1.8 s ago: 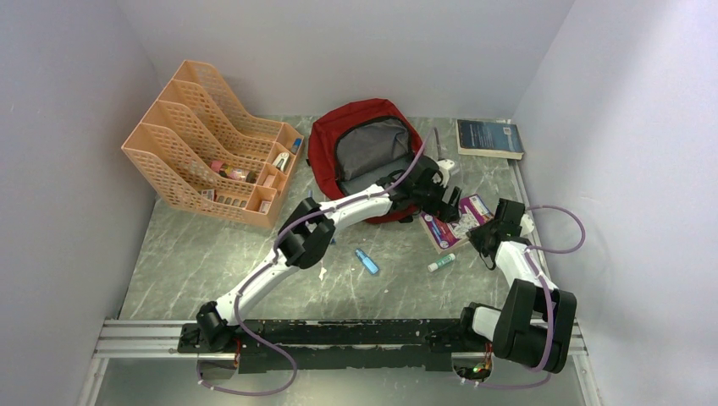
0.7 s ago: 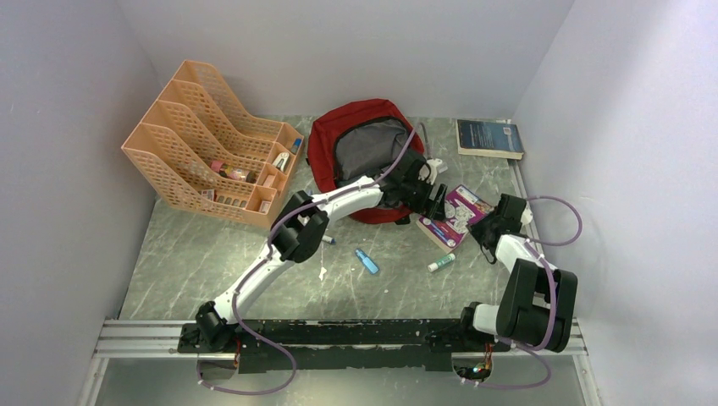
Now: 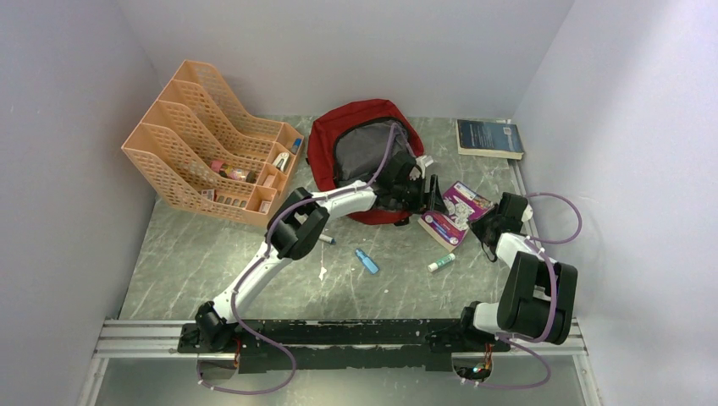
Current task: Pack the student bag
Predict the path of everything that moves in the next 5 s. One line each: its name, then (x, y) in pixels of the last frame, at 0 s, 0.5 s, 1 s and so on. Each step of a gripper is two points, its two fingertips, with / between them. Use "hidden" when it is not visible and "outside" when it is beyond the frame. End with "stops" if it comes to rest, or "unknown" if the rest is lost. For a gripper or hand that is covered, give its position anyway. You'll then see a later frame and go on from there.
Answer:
purple book: (457, 215) (459, 212) (455, 198) (433, 140) (406, 108) (407, 111) (409, 110) (411, 114) (413, 116) (421, 106) (428, 92)
robot's left gripper: (434, 217)/(450, 217) (444, 223)/(449, 222) (446, 213)/(450, 213) (412, 147)/(416, 147) (385, 127)/(387, 128) (385, 131)/(387, 131) (386, 130)/(387, 131) (385, 134)/(387, 135) (386, 135)/(387, 137) (383, 114)/(386, 118) (399, 108)/(400, 109)
robot's right gripper: (470, 227)/(470, 227) (469, 224)/(470, 226) (460, 217)/(475, 237) (445, 175)/(455, 193) (415, 123)/(418, 130) (407, 118)/(413, 129) (406, 117)/(405, 119) (407, 124)/(405, 124) (408, 126)/(408, 126) (424, 111)/(422, 111) (421, 101)/(419, 101)

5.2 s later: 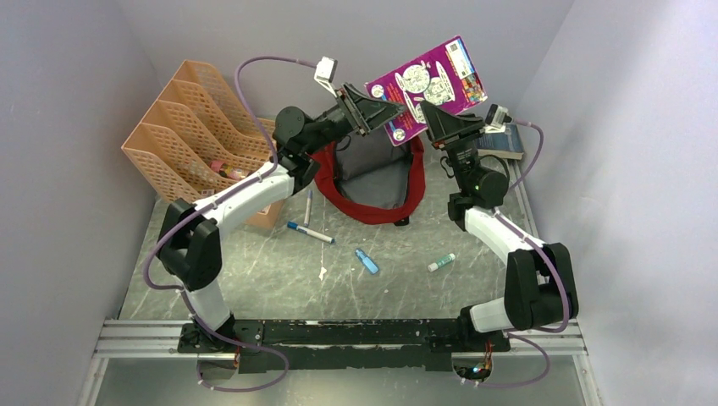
purple book: (426, 91) (430, 98) (394, 106) (366, 118) (371, 140) (373, 143) (375, 147) (394, 135) (417, 142) (436, 167) (437, 172)
robot's left gripper: (406, 108)/(407, 109) (409, 114)/(409, 114) (367, 103)/(368, 104) (343, 123)/(345, 126) (346, 143)/(346, 147) (349, 147)/(347, 152) (350, 148)/(349, 153) (353, 131)/(352, 147) (334, 111)/(355, 123) (363, 147)/(383, 165) (362, 155)/(379, 177)
robot's right gripper: (423, 100)/(421, 99) (423, 108)/(421, 105) (412, 139)/(419, 136) (416, 127)/(441, 119) (397, 141)/(419, 126) (389, 153)/(396, 138) (390, 155)/(391, 147) (392, 149)/(393, 146) (434, 148)/(439, 151) (440, 171)/(445, 175) (440, 175)/(445, 179)

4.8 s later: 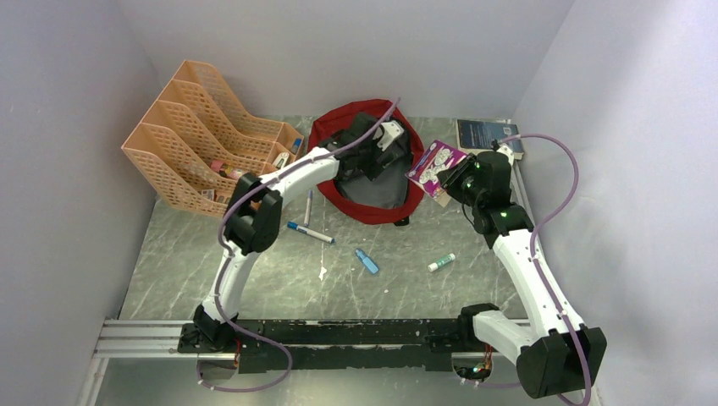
purple book: (439, 170) (435, 173) (432, 174) (425, 171) (412, 174) (390, 175) (384, 167) (381, 159) hidden hidden (372, 160)
robot's left gripper: (360, 150)/(379, 170) (360, 154)/(375, 175) (362, 158)/(366, 163) (366, 155)/(366, 155) (370, 140)/(370, 140) (369, 146)/(369, 146) (371, 144)/(371, 144) (372, 147)/(372, 147) (372, 149)/(373, 149) (369, 146)/(369, 146) (367, 147)/(367, 147)
robot's right gripper: (441, 174)/(446, 178) (439, 177)/(444, 181) (437, 177)/(442, 181) (431, 171)/(435, 176) (419, 176)/(421, 181) (394, 176)/(395, 182) (386, 161)/(387, 167) (371, 151)/(372, 156) (361, 146)/(363, 151) (357, 141)/(368, 163) (362, 148)/(378, 170)

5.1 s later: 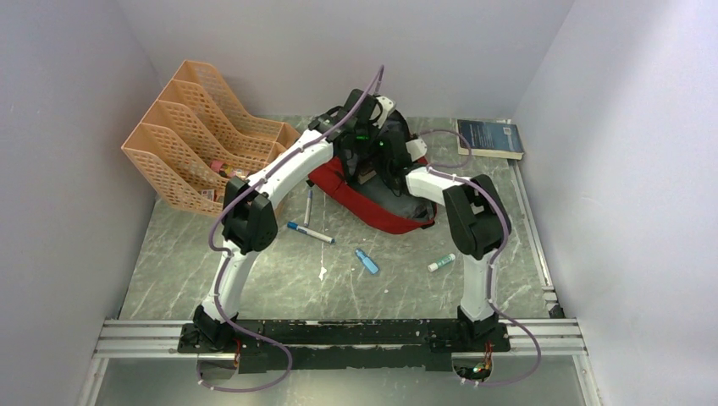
dark blue book: (489, 138) (489, 138) (489, 138) (489, 138) (489, 138) (489, 138) (489, 138) (490, 138) (486, 145) (480, 157) (479, 162)
robot's left gripper: (367, 147)/(367, 148) (368, 157)/(368, 157) (354, 171)/(372, 183) (350, 159)/(370, 172) stops
robot's right gripper: (366, 152)/(382, 173) (382, 154)/(402, 175) (441, 143)/(459, 168) (466, 155)/(474, 181) (468, 143)/(472, 166) (470, 142)/(472, 160) (472, 148)/(472, 159) (472, 153)/(472, 153) (474, 159)/(474, 159) (473, 190)/(473, 190) (476, 198)/(482, 214)

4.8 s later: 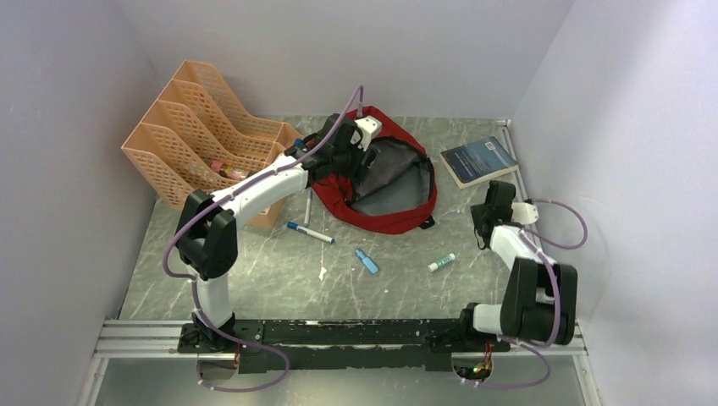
dark blue book: (479, 162) (478, 162) (477, 162) (476, 160) (472, 167) (476, 204) (475, 217) stops
robot's left gripper: (350, 161)/(369, 175) (351, 164)/(369, 177) (351, 164)/(369, 177) (351, 164)/(369, 178) (350, 164)/(369, 177) (364, 164)/(383, 176) (431, 181)/(449, 192) (446, 194)/(464, 204) (448, 203)/(466, 211) (444, 209)/(461, 216) (441, 211)/(458, 218)
robot's right gripper: (477, 209)/(478, 214) (472, 177)/(480, 196) (467, 173)/(475, 189) (468, 177)/(471, 183) (468, 187)/(469, 187) (477, 223)/(477, 223) (476, 246)/(476, 246) (469, 243)/(479, 263) (470, 240)/(480, 259) (475, 242)/(476, 244) (475, 246)/(476, 247)

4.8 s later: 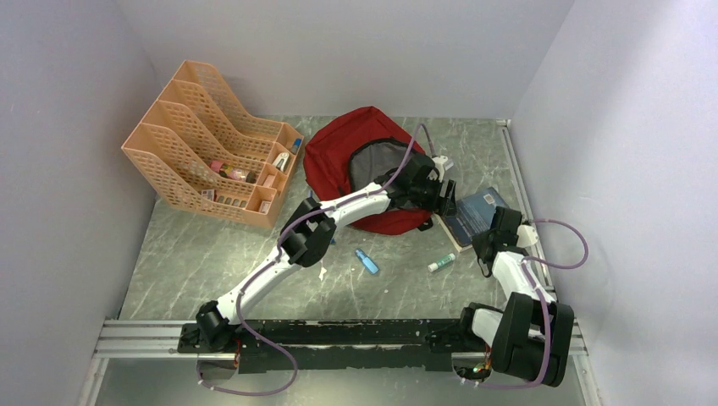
robot's left gripper: (442, 211)/(459, 218) (441, 214)/(457, 221) (439, 217)/(453, 223) (438, 218)/(451, 221) (441, 218)/(452, 218) (462, 258)/(471, 255) (440, 224)/(453, 222) (438, 190)/(453, 189) (443, 212)/(459, 214) (438, 216)/(454, 219) (440, 220)/(452, 219)

